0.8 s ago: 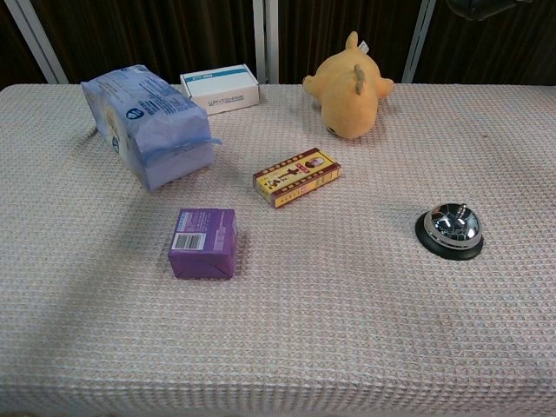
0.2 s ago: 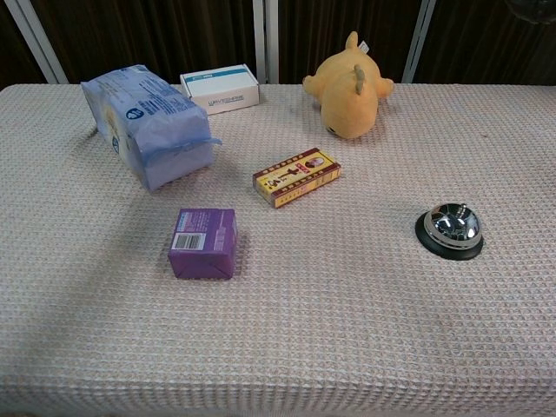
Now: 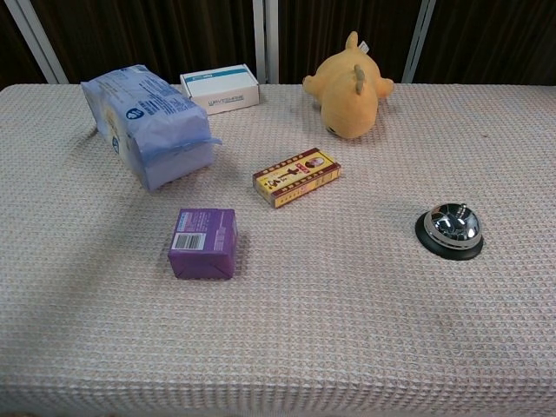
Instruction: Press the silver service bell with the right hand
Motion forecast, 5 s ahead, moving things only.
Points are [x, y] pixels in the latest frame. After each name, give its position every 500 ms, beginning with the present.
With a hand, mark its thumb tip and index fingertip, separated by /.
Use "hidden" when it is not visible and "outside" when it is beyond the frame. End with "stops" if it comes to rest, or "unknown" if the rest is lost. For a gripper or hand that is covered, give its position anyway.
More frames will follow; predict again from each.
right robot hand: outside outside [554, 236]/[487, 187] [540, 244]/[471, 198] [531, 245]/[462, 203] [533, 236]/[464, 196] [531, 236]/[462, 195] [528, 246]/[460, 203] [532, 231]/[464, 191] [554, 181]/[498, 136] outside

